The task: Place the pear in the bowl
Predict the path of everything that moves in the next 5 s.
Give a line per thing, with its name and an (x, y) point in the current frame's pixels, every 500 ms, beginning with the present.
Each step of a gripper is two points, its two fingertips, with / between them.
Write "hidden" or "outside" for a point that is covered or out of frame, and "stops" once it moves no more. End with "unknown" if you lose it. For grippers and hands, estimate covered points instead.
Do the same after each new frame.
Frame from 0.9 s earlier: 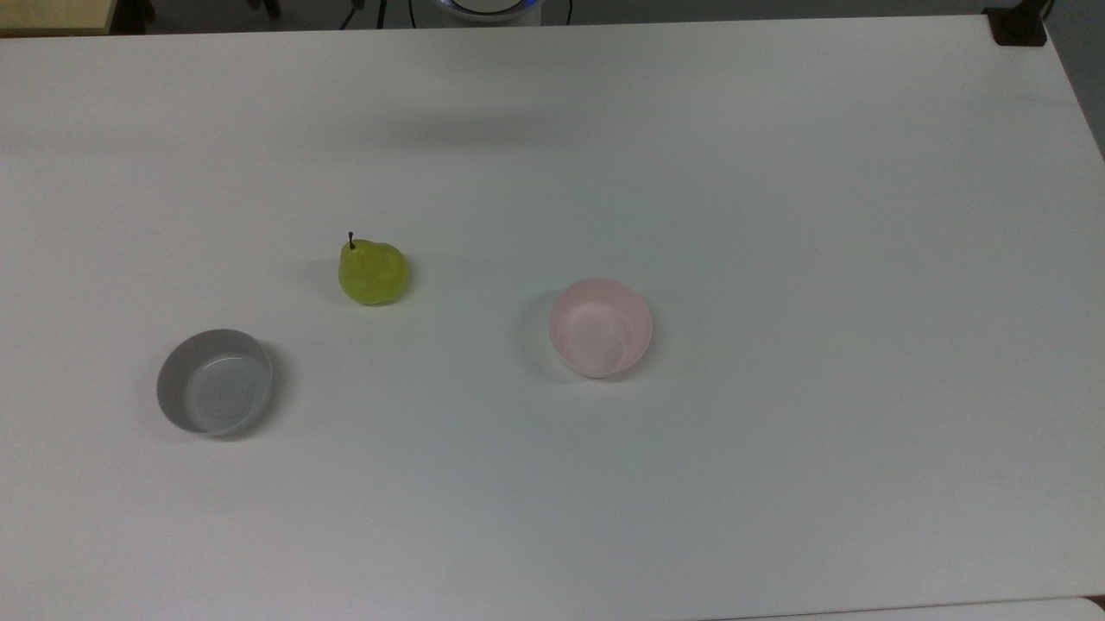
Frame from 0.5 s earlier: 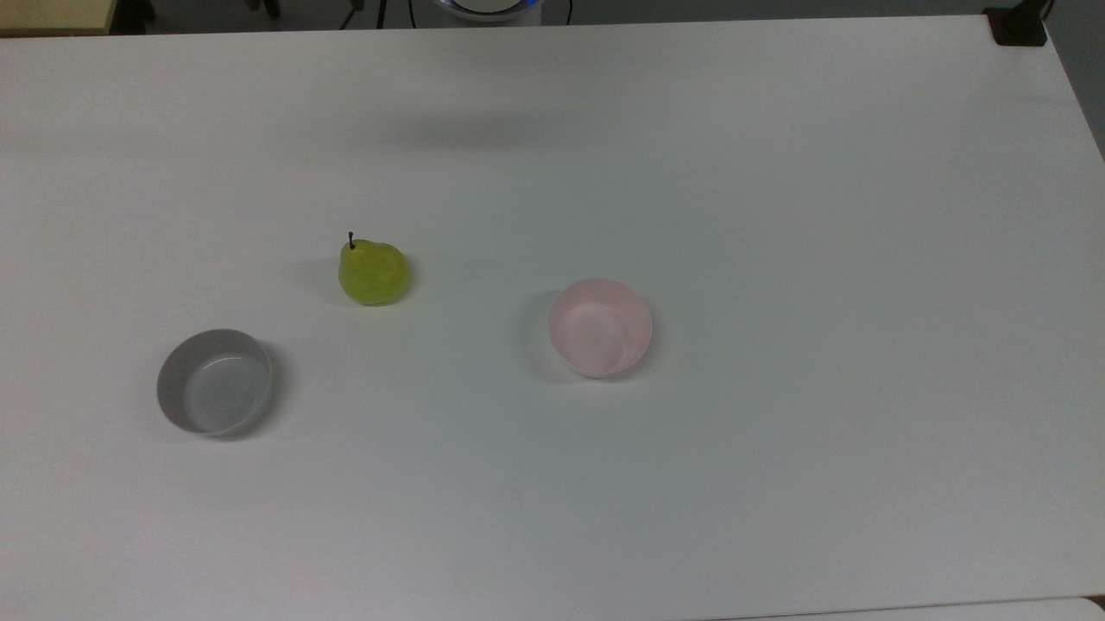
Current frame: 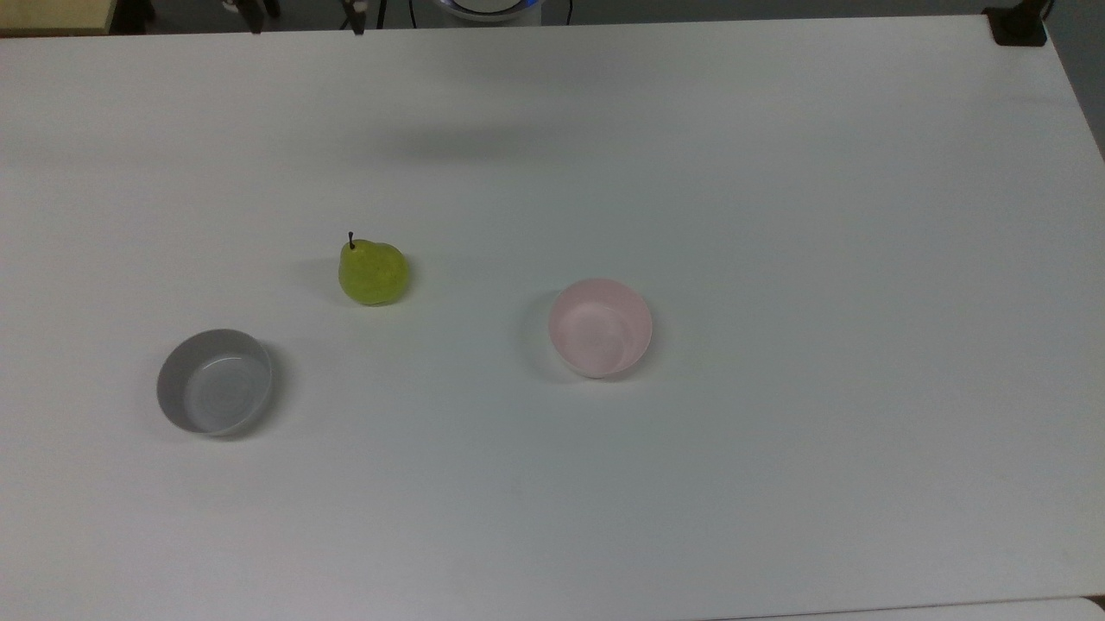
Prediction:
green pear: (373, 273) (373, 273) (373, 273) (373, 273) (371, 274) (359, 268) (393, 261) (518, 283) (592, 315) (600, 324) (602, 326)
gripper: (266, 30)/(357, 32) (288, 148)/(375, 151) (324, 227)/(403, 226) (329, 247)/(405, 244) (342, 254)/(397, 252) (334, 251)/(388, 250) (351, 238)/(408, 237) (482, 263)/(540, 258) (565, 296)/(620, 289) (574, 308)/(628, 301) (542, 278)/(624, 270)

